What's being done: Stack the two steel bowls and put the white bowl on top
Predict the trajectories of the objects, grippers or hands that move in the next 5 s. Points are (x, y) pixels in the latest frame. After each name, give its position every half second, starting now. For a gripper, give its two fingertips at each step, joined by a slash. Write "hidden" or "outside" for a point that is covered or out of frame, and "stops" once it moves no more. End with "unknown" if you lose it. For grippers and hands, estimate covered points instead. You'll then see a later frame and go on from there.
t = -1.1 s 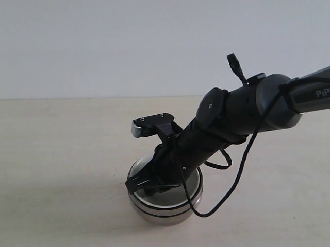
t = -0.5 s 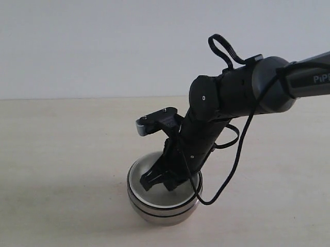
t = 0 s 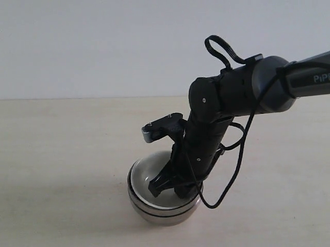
robot's right gripper: (177, 194)/(177, 194) (175, 189)/(175, 189) (133, 162)/(133, 162) (129, 171)/(129, 171) (128, 167)/(129, 167) (166, 172)/(166, 172) (192, 180)/(192, 180) (189, 166)/(189, 166) (213, 103)/(213, 103) (315, 36)/(315, 36) outside

